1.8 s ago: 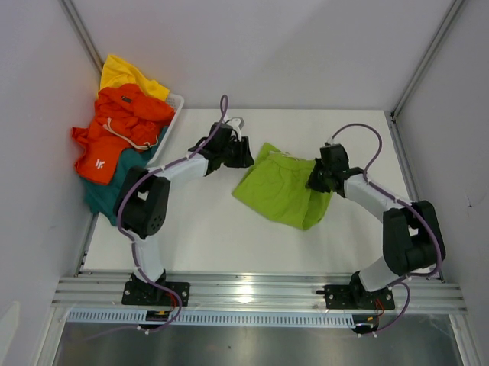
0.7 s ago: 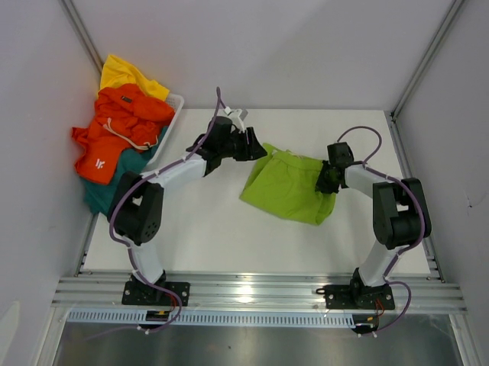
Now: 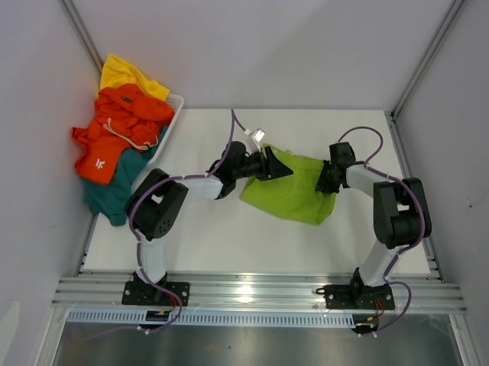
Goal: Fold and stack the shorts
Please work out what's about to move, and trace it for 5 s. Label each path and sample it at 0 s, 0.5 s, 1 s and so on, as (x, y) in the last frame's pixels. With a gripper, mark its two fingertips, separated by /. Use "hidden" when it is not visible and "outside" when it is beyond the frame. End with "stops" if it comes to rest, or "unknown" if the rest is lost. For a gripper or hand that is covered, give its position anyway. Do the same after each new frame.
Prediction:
lime green shorts: (290, 185) (288, 185) (287, 184) (288, 184) (290, 185) (290, 185) (303, 189) (331, 206) (352, 214) (373, 216) (380, 215)
robot's left gripper: (286, 173)/(293, 172) (275, 183)/(283, 180) (265, 178)/(273, 174) (244, 160)/(255, 156) (246, 170)/(263, 169) (255, 172)/(266, 171) (268, 181)/(270, 181) (300, 200)/(300, 200) (324, 204)/(324, 204) (345, 210)/(345, 210) (347, 213)/(365, 208)
robot's right gripper: (317, 190)/(318, 190) (317, 189)/(317, 189) (316, 189)/(316, 189) (315, 189)/(317, 189) (312, 186)/(325, 191) (317, 184)/(331, 190) (327, 183)/(342, 190) (341, 182)/(356, 190) (347, 174)/(362, 184) (352, 154)/(367, 164) (352, 155)/(368, 167)

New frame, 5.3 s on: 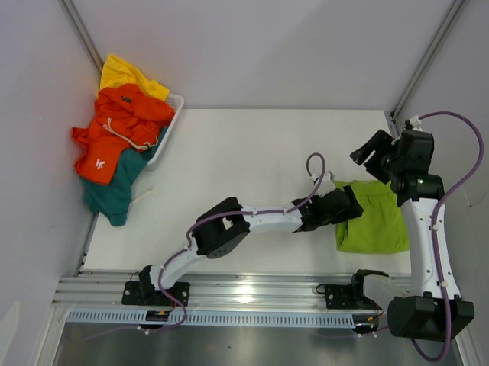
robot's left gripper: (338, 216)/(361, 210) (291, 211)/(316, 205) (227, 200)/(252, 195) (154, 185)/(174, 168) (139, 189)/(154, 167) (134, 137)/(142, 115) (136, 100)/(142, 79) (144, 99)/(145, 83) (145, 102)/(146, 94) (135, 101)/(135, 101) (108, 107)/(108, 107)
robot's right gripper: (353, 154)/(368, 166) (351, 151)/(370, 164) (337, 175)/(357, 186) (299, 191)/(321, 192) (282, 206)/(304, 201) (280, 204)/(303, 200) (282, 203)/(305, 199) (283, 201)/(306, 197) stops

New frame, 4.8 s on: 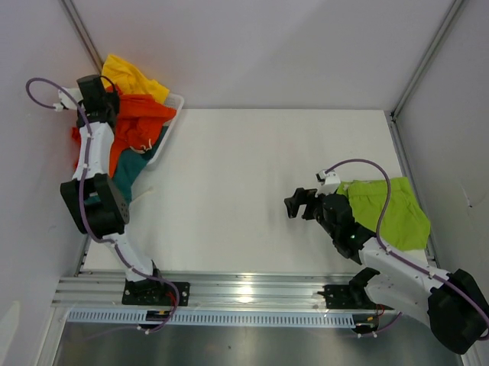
yellow shorts: (131, 85) (131, 85) (131, 85) (131, 85) (131, 85) (131, 85) (131, 85) (133, 88) (133, 88) (132, 84) (141, 83)
orange shorts: (121, 131) (119, 137) (118, 137) (118, 138) (118, 138) (118, 138) (118, 138) (118, 141) (118, 141) (120, 136) (125, 141)
robot's left gripper: (115, 98)/(115, 98) (113, 122)/(113, 122) (128, 145)/(128, 145) (119, 139)/(126, 117) (118, 113)/(122, 88) (132, 96)/(137, 74) (124, 94)/(131, 73) (133, 102)/(134, 96) (133, 99)/(133, 99) (119, 66)/(119, 66) (159, 84)/(159, 84)

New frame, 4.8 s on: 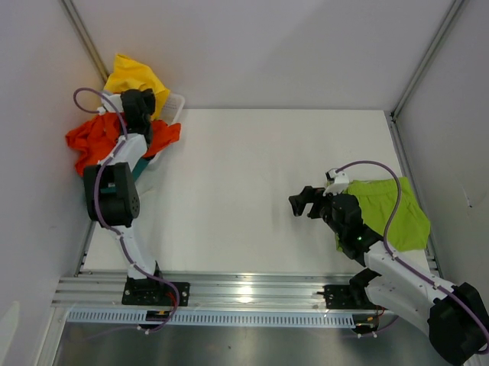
yellow shorts: (136, 87) (153, 73) (162, 70) (177, 107) (199, 150) (220, 178) (242, 207) stops
orange shorts: (117, 141) (144, 141) (155, 144) (151, 149) (148, 150) (147, 147) (145, 145) (126, 146) (117, 146) stops
teal shorts: (118, 177) (128, 180) (132, 182) (129, 185) (125, 186) (122, 186) (119, 187) (115, 186) stops
white plastic basket: (144, 127) (162, 129) (171, 130) hidden hidden hidden (163, 129) (148, 127) (140, 127) stops
robot's left gripper: (151, 90)/(151, 90) (157, 35)/(157, 35) outside outside (213, 38)/(213, 38) (266, 125)/(293, 131) (213, 131)/(238, 130) (200, 155)/(221, 149) (190, 134)/(210, 124) (201, 167)/(227, 164) (187, 197)/(214, 202)
robot's right gripper: (290, 197)/(312, 195) (289, 198)/(312, 196) (289, 198)/(311, 196) (289, 198)/(311, 196) (291, 197)/(314, 196) (296, 195)/(319, 194) (296, 195)/(319, 194) (296, 195)/(319, 195) (294, 198)/(317, 197) (284, 204)/(302, 203) (267, 236)/(281, 234)

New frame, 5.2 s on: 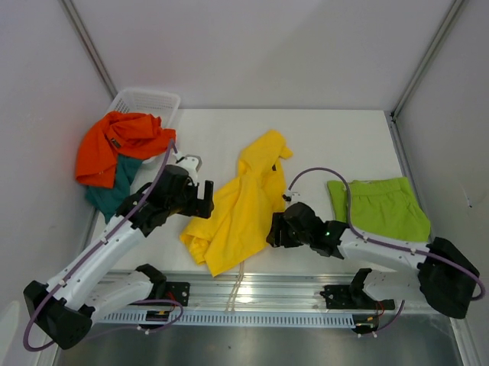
yellow shorts: (243, 209) (243, 209) (243, 204) (237, 201) (232, 197) (232, 197) (232, 197) (234, 194) (241, 183) (243, 180) (248, 182)
robot's left gripper: (186, 200)/(212, 206) (184, 199)/(210, 205) (178, 197)/(205, 201) (145, 192)/(176, 190) (151, 193)/(182, 192) (149, 194)/(179, 191) (136, 197)/(165, 189) (136, 199)/(164, 189) (140, 197)/(168, 188) (143, 196)/(171, 188) (172, 200)/(198, 198)
robot's right gripper: (267, 239)/(281, 238) (263, 234)/(264, 234) (231, 184)/(231, 184) (187, 141)/(206, 137) (214, 238)/(226, 227) (201, 272)/(210, 259) (195, 260)/(206, 246) (198, 261)/(203, 253) (228, 239)/(228, 239) (241, 233)/(241, 233) (244, 239)/(244, 239)

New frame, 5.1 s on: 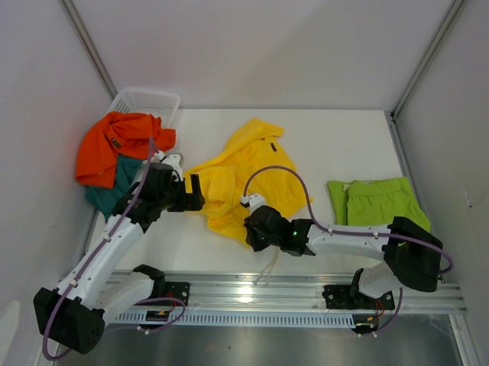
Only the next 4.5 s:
yellow shorts: (249, 184) (260, 186) (262, 188) (261, 188) (258, 190) (255, 193) (237, 187) (222, 183) (222, 198) (219, 186)
robot's left gripper: (178, 201)/(204, 201) (208, 211)/(232, 219) (222, 209)/(244, 218) (239, 217)/(249, 224) (243, 219)/(243, 219) (176, 163)/(176, 163) (134, 152)/(134, 152) (87, 109)/(87, 109) (76, 104)/(76, 104) (76, 104)/(76, 104)
robot's right gripper: (248, 240)/(248, 240) (268, 244)/(268, 244) (275, 247)/(275, 247) (275, 247)/(275, 247) (277, 246)/(277, 246) (282, 254)/(282, 254) (290, 229)/(290, 229) (306, 196)/(306, 196) (356, 183)/(356, 183) (345, 192)/(345, 192)

